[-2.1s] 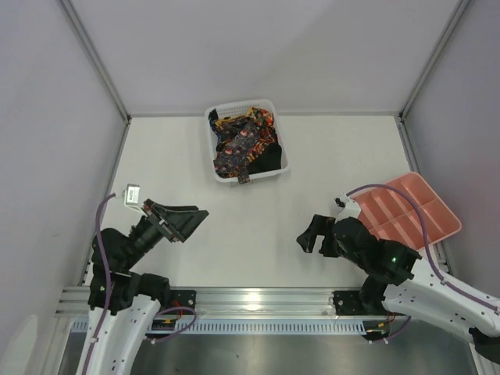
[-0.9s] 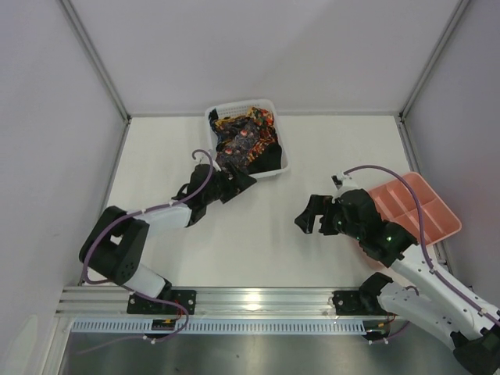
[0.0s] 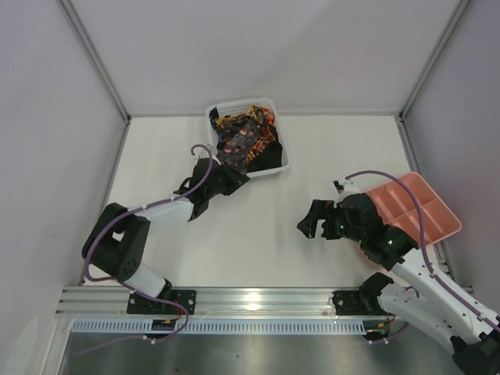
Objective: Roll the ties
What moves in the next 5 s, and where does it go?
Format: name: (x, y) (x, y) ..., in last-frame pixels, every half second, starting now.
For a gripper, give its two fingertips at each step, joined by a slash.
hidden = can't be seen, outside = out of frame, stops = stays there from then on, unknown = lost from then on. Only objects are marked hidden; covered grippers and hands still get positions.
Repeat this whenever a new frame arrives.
dark floral tie: (238, 148) (238, 139) (165, 160) (83, 208) (108, 213) (143, 205) (174, 190) (198, 202) (209, 208) stops
robot's left gripper: (248, 179)/(248, 178) (249, 159)/(249, 159) (141, 88)/(141, 88) (12, 117)/(12, 117) (32, 81)/(32, 81) (71, 37)/(71, 37) (242, 159)/(242, 159) (270, 216)/(295, 218) (221, 201)/(242, 200) (194, 215)/(214, 212) (187, 218)/(206, 215)
robot's right gripper: (299, 224)/(322, 224) (298, 225)/(322, 225) (298, 222)/(321, 221) (295, 224)/(318, 222) (292, 224)/(315, 222) (291, 225)/(314, 223) (308, 212)/(332, 216) (327, 202)/(350, 212) (290, 228)/(314, 235) (266, 206)/(290, 214) (271, 215)/(292, 219)

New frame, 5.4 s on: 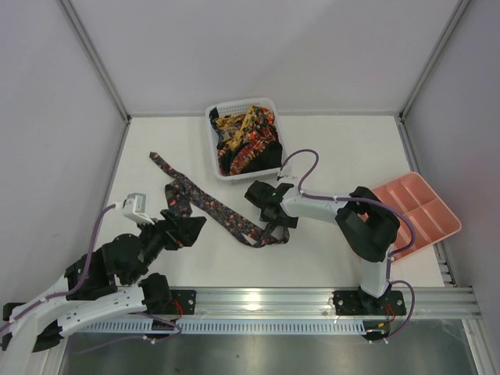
dark floral tie: (209, 208) (210, 205) (212, 188) (265, 198) (301, 223) (302, 241) (298, 233) (297, 197) (264, 191) (248, 233) (248, 234)
robot's left gripper: (184, 219)/(203, 216) (185, 219)/(204, 217) (176, 211)/(195, 210) (207, 187)/(228, 205) (237, 176)/(245, 220) (292, 201)/(286, 246) (312, 252)/(299, 285) (299, 273)/(298, 279) (231, 237)/(233, 241) (254, 232)/(254, 232) (249, 214)/(269, 215)
robot's right gripper: (272, 218)/(291, 222) (282, 216)/(284, 217) (272, 150)/(272, 150) (278, 91)/(278, 91) (292, 136)/(292, 136) (313, 178)/(313, 178) (298, 159)/(298, 159) (316, 102)/(316, 102) (318, 72)/(318, 72) (321, 125)/(321, 125) (330, 137)/(331, 138)

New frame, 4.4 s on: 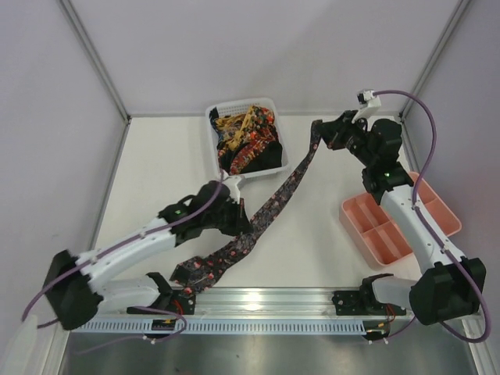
robot's left gripper: (253, 229)/(253, 229) (252, 216)/(267, 217) (228, 221)/(245, 220) (212, 230)/(217, 228) (176, 220)/(179, 217) (159, 222)/(162, 219) (158, 223)/(161, 220) (157, 224)/(161, 220) (156, 225)/(160, 221) (156, 226)/(162, 221) (201, 231)/(201, 231)
robot's right gripper: (318, 123)/(318, 123) (330, 135)/(330, 135) (315, 140)/(340, 144) (265, 205)/(279, 202) (216, 261)/(228, 256) (204, 274)/(215, 268) (211, 270)/(213, 268) (214, 265)/(214, 265) (205, 249)/(205, 249) (200, 259)/(208, 255) (254, 205)/(266, 204)

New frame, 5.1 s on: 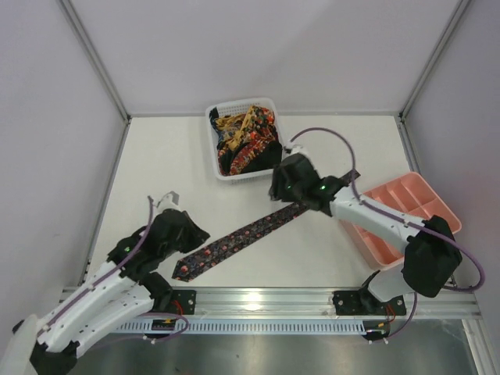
dark floral tie: (254, 230) (254, 230) (239, 225) (210, 206) (205, 205) (204, 206) (201, 212) (200, 222) stops
robot's left gripper: (208, 234)/(208, 234) (230, 249)/(230, 249) (216, 243)/(216, 243) (172, 221)/(172, 221) (183, 221)/(191, 215) (216, 212)/(229, 208) (220, 199)/(233, 196) (230, 214)/(243, 212) (274, 232)/(278, 233) (289, 240)/(289, 240) (288, 240)/(288, 240)
robot's right gripper: (270, 193)/(282, 193) (295, 190)/(312, 191) (293, 199)/(309, 200) (290, 201)/(306, 201) (299, 176)/(311, 180) (300, 164)/(311, 167) (299, 195)/(311, 196) (292, 243)/(308, 242) (309, 238)/(328, 242) (313, 243)/(325, 248) (312, 240)/(319, 244)

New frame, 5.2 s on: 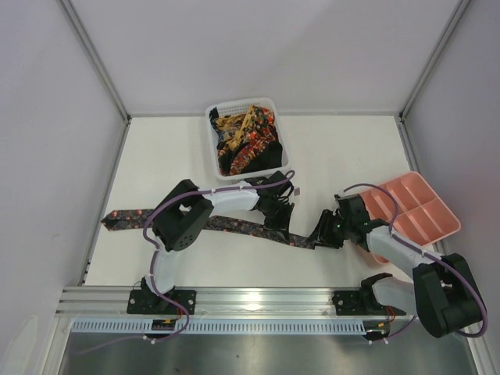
dark floral tie: (200, 222) (200, 222) (197, 222) (193, 221) (192, 221) (190, 220) (186, 220) stops
robot's left gripper: (288, 240)/(288, 240) (288, 240)/(288, 240) (288, 240)/(288, 240) (288, 240)/(288, 240) (288, 240)/(288, 240) (284, 237)/(284, 237) (275, 233)/(275, 233) (259, 232)/(259, 232) stops
robot's right gripper: (308, 240)/(316, 243) (310, 242)/(314, 243) (309, 238)/(309, 238) (292, 231)/(292, 232) (291, 230)/(291, 230) (294, 232)/(294, 232) (292, 230)/(293, 230) (282, 228)/(282, 228) (270, 226)/(270, 226) (261, 223)/(268, 225) (260, 224)/(262, 225)

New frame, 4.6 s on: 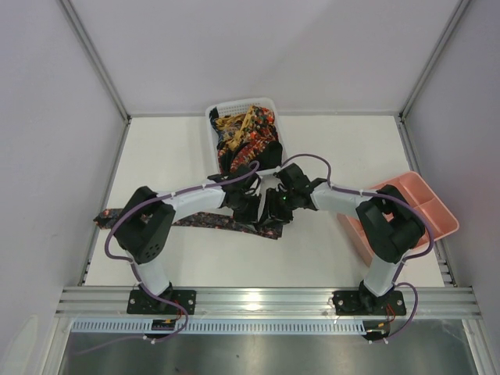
robot's left gripper: (257, 229)/(257, 229) (259, 228)/(259, 228) (263, 228)/(263, 228) (263, 229)/(263, 229) (262, 229)/(262, 229) (264, 228)/(264, 228) (263, 226)/(263, 226) (262, 226)/(262, 226) (258, 222)/(258, 222) (243, 215)/(243, 215) (242, 218)/(242, 218)
robot's right gripper: (259, 224)/(267, 225) (261, 225)/(262, 225) (263, 227)/(263, 227) (269, 214)/(282, 215) (271, 231)/(285, 211) (273, 241)/(279, 218) (273, 232)/(276, 218) (275, 229)/(277, 223) (272, 238)/(278, 215) (261, 231)/(266, 211) (261, 232)/(266, 215)

